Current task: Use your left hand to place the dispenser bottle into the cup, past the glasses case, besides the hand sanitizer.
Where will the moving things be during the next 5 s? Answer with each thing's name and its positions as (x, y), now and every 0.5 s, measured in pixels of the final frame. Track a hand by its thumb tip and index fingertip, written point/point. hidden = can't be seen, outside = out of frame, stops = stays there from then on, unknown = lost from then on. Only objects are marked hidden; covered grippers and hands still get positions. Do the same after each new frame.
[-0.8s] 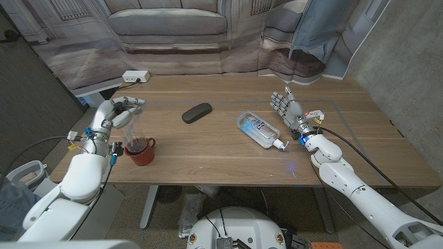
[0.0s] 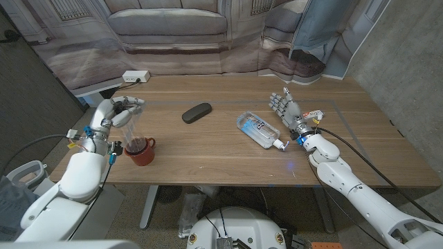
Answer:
clear dispenser bottle with black pump: (132, 129) (129, 131) (131, 132) (134, 133) (134, 137) (134, 141) stops
left hand: (137, 108)/(143, 102) (134, 110)/(141, 104) (136, 111)/(143, 104) (140, 111)/(147, 105) (141, 114)/(147, 108) (142, 117)/(147, 111) (142, 118)/(147, 113) (141, 118)/(146, 112) (142, 117)/(145, 111) (142, 109)/(144, 104) (142, 100)/(144, 96)

